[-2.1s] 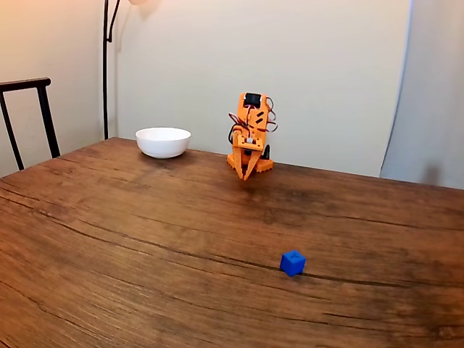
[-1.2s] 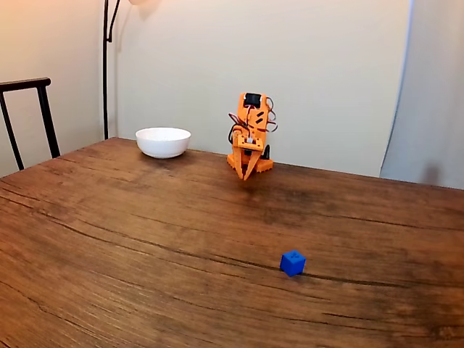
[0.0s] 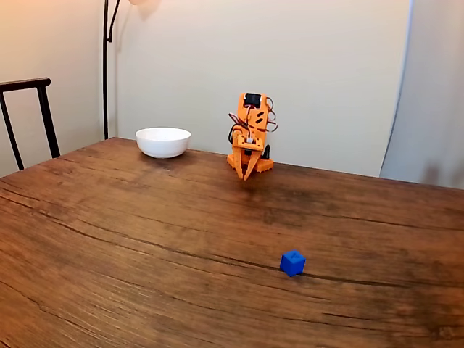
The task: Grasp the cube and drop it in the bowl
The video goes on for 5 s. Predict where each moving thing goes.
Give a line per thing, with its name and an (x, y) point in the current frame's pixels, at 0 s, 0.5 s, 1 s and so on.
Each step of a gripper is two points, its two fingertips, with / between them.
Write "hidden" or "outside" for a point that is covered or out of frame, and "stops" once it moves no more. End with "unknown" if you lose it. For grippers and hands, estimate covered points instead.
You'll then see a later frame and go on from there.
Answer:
gripper: (244, 173)/(244, 173) (244, 173)/(244, 173) (245, 174)/(245, 174) (252, 150)/(252, 150) (247, 125)/(247, 125) (238, 103)/(238, 103) (242, 96)/(242, 96) (258, 108)/(258, 108) (273, 126)/(273, 126) (292, 166)/(287, 167) (311, 201)/(268, 211)

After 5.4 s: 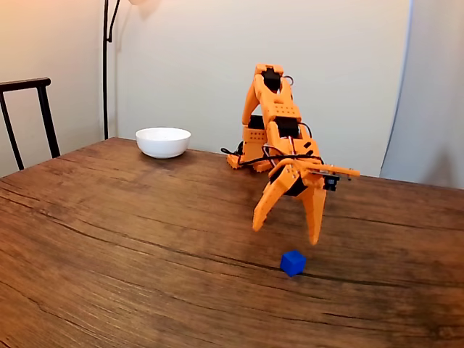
blue cube: (293, 263) (293, 263) (293, 263) (294, 263) (299, 263) (297, 247) (292, 221) (281, 189) (245, 136) (209, 83) (191, 78)
gripper: (323, 218)/(265, 229) (324, 244)/(268, 255) (322, 250)/(274, 258) (317, 252)/(291, 256) (314, 251)/(298, 254) (314, 251)/(300, 254) (318, 219)/(303, 221) (293, 160)/(279, 164) (244, 98)/(234, 103) (210, 69)/(204, 74) (186, 65)/(185, 69)

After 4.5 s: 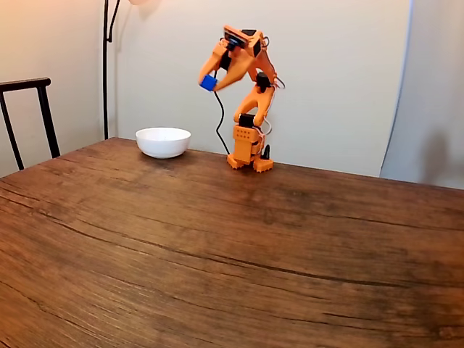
blue cube: (209, 83) (191, 78) (181, 97) hidden hidden hidden hidden hidden hidden hidden hidden
gripper: (210, 69)/(204, 74) (186, 65)/(185, 69) (172, 90)/(175, 94) (156, 116)/(161, 119) (156, 130)/(163, 133) (151, 122)/(161, 126) (163, 112)/(165, 112) (188, 111)/(188, 111) (217, 117)/(217, 117) (237, 127)/(237, 127) (239, 156)/(239, 156)

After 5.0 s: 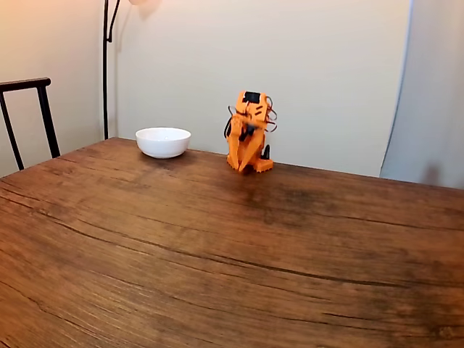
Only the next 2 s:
gripper: (239, 156)/(239, 156) (234, 168)/(234, 168) (236, 172)/(236, 172) stops

